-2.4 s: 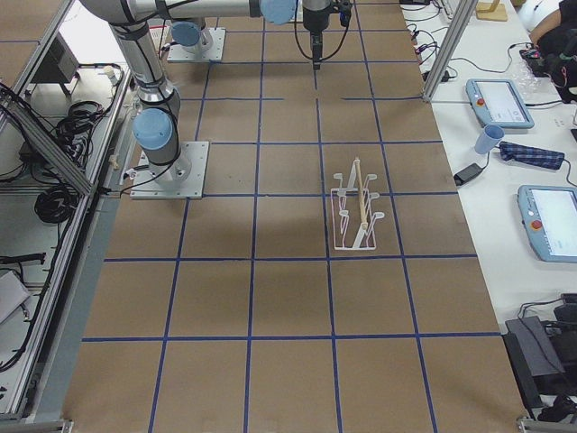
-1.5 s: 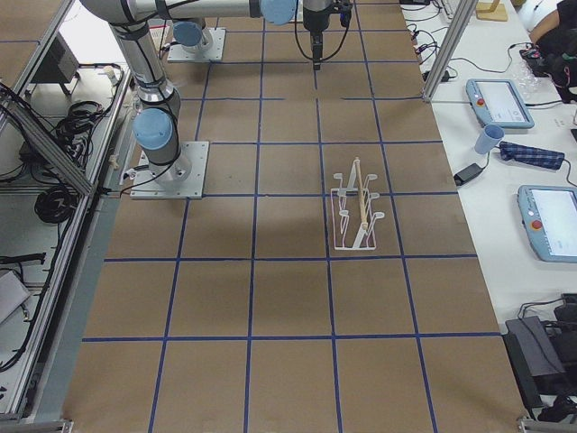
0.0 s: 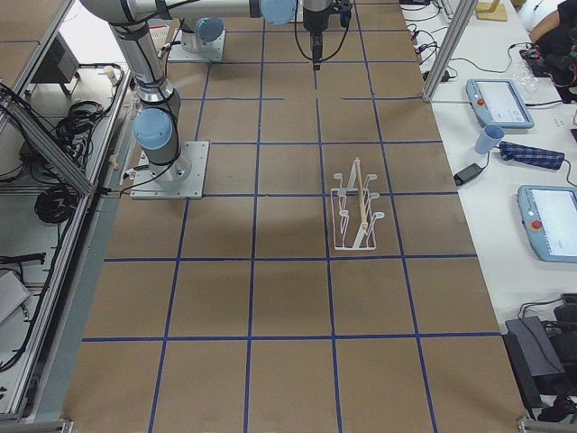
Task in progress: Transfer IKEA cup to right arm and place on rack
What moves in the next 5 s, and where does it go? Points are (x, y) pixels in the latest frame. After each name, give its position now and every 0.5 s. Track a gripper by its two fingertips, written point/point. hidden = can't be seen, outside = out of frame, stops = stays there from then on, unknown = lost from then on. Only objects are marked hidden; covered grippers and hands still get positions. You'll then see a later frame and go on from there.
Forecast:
robot's left gripper: outside outside/(302, 0) outside/(299, 2) (309, 0)/(297, 4) (306, 3)/(294, 6) (305, 5)/(294, 8) (302, 8)/(301, 9) (307, 4)/(306, 4) (318, 1)/(318, 1) (329, 6)/(329, 6) (328, 9)/(328, 8)
robot's right gripper: (316, 52)/(317, 70) (316, 52)/(317, 70) (316, 52)/(317, 70) (316, 51)/(317, 69) (316, 51)/(317, 69) (316, 51)/(317, 69) (316, 51)/(317, 69) (317, 52)/(318, 70) (320, 52)/(319, 71) (319, 59)/(312, 81) (309, 55)/(294, 79)

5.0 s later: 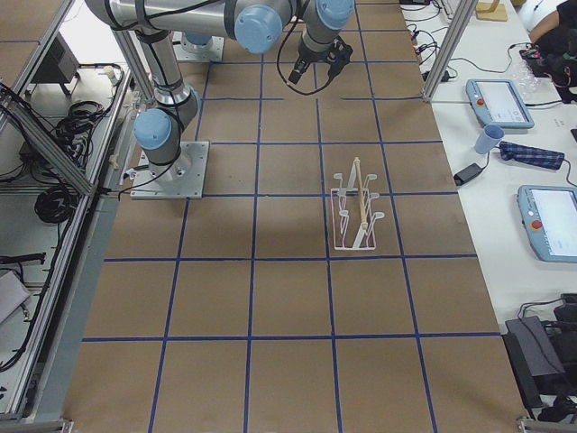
robot's left gripper: (328, 9)/(328, 8) (315, 12)/(315, 11) (302, 9)/(302, 8) (294, 7)/(294, 6) (294, 4)/(294, 3) (294, 3)/(294, 2) (294, 3)/(294, 2) (294, 3)/(294, 2) (294, 3)/(294, 2) (294, 10)/outside (296, 12)/outside
robot's right gripper: (309, 55)/(294, 79) (311, 30)/(292, 53) (322, 8)/(297, 25) (322, 1)/(295, 14) outside/(282, 10) outside/(281, 2) outside outside outside outside outside

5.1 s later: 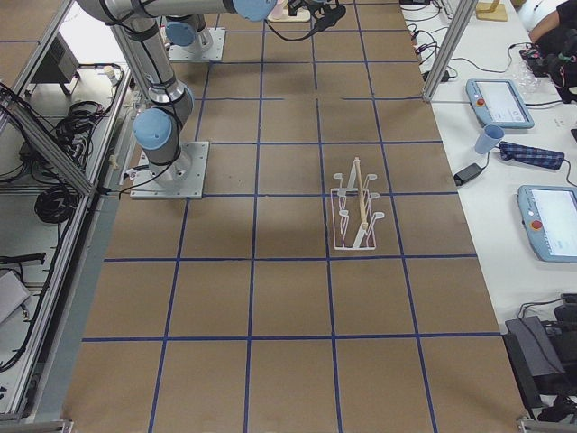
light blue cup: hidden (323, 37) (321, 72) (327, 109) (336, 146) (340, 159) (344, 168) (345, 173) (344, 176) (339, 179) (334, 183)
robot's left gripper: (297, 12)/outside (300, 15)/outside (303, 35)/(303, 19) (308, 27)/(308, 28) outside/(308, 7) outside outside stops
robot's right gripper: outside/(300, 3) (328, 18)/(313, 34) (326, 58)/(317, 74) (329, 98)/(326, 112) (338, 134)/(339, 148) (344, 156)/(346, 171) (345, 158)/(348, 172) (345, 161)/(347, 176) (343, 162)/(346, 177) (344, 161)/(346, 177) (346, 154)/(350, 175)

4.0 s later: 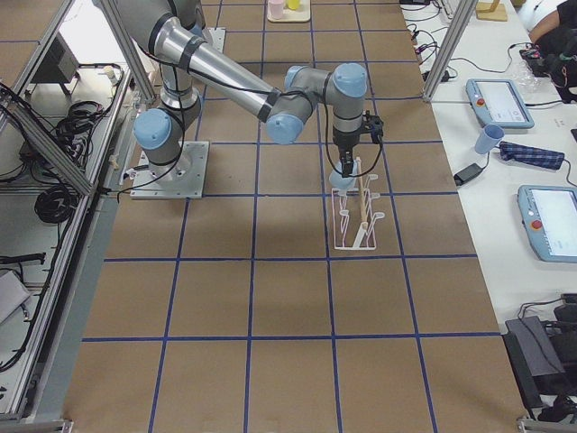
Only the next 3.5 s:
light blue cup: (343, 176) (338, 180) (334, 183) stops
robot's right gripper: (343, 162)/(346, 177) (344, 161)/(346, 177) (346, 154)/(350, 175) (342, 134)/(345, 155) (322, 107)/(324, 129) (315, 91)/(318, 112) (321, 60)/(323, 78) (323, 46)/(324, 62)

